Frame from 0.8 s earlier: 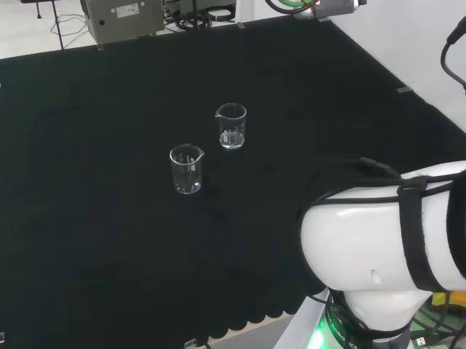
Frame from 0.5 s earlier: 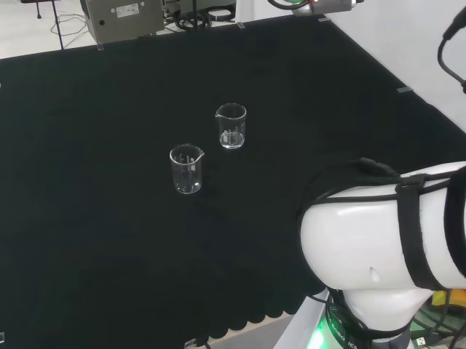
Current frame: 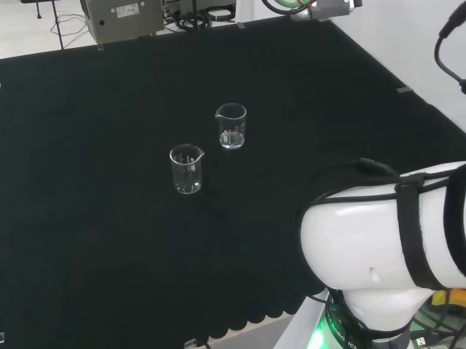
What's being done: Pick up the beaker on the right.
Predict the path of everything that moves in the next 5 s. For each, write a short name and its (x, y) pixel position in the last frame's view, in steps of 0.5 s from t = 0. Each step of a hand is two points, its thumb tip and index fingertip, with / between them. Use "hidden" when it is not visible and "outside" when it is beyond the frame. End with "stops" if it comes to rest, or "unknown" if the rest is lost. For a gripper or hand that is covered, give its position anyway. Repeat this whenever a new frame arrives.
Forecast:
robot hand: outside outside outside outside (225, 73)/(239, 29) (229, 79)/(240, 36) (228, 96)/(236, 57) (227, 109)/(230, 71) (228, 117)/(229, 77) (232, 123)/(231, 82) (233, 131)/(230, 90)

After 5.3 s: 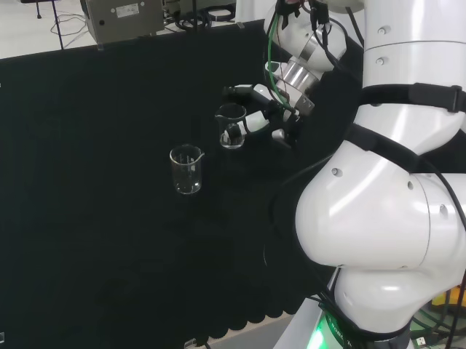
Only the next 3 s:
glass beaker with clear liquid: (232, 127) (232, 127) (232, 127) (233, 126) (235, 124) (237, 118) (240, 103)
robot hand: (226, 135)/(225, 92) (224, 136)/(224, 97) (224, 137)/(222, 109) (220, 137)/(220, 112) (224, 132)/(224, 112) (224, 125)/(224, 105) (227, 112)/(227, 89)

